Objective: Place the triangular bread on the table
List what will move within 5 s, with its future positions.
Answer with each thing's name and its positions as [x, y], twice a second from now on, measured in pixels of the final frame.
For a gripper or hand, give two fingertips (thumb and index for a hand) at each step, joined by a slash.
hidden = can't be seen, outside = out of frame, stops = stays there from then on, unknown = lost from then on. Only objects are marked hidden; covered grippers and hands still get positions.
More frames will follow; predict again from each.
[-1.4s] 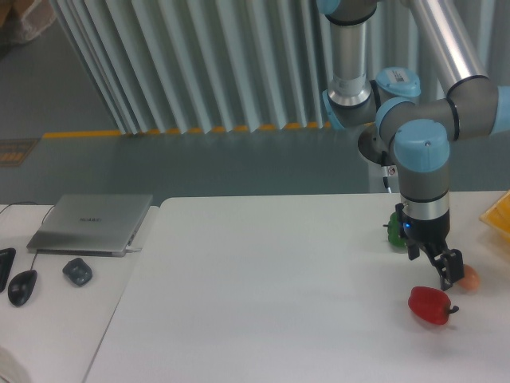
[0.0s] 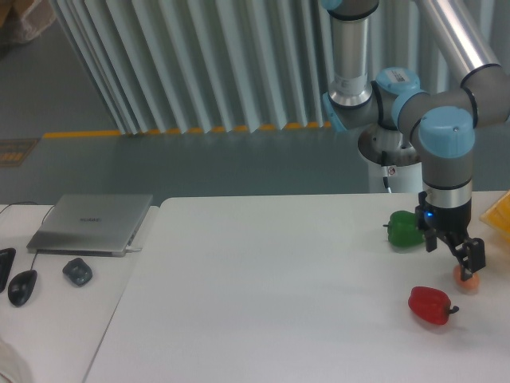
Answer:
gripper: [466, 277]/[432, 251] [488, 265]/[456, 239] outside/[502, 215] outside outside outside outside outside outside outside outside

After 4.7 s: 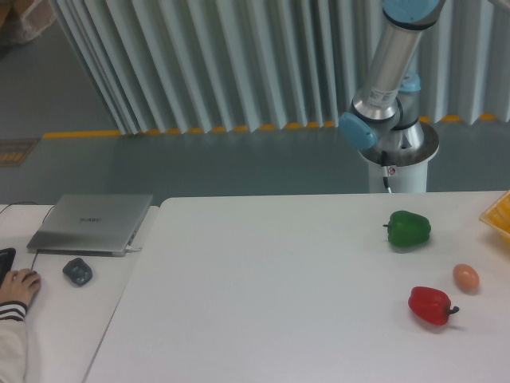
triangular bread: hidden hidden hidden hidden hidden [462, 239] [419, 251] [403, 264] [403, 277] [403, 290] [403, 290]
human hand: [6, 280]/[14, 271] [9, 276]/[17, 267] [12, 271]/[20, 263] [13, 271]/[21, 263] [13, 271]/[21, 263] [13, 271]/[21, 263] [13, 270]/[21, 262] [14, 270]/[22, 261] outside outside outside
gripper: outside outside outside outside outside [481, 237]/[463, 222] [427, 248]/[412, 233] [417, 271]/[400, 257] [422, 274]/[389, 249] [427, 272]/[393, 247] [424, 265]/[392, 239]

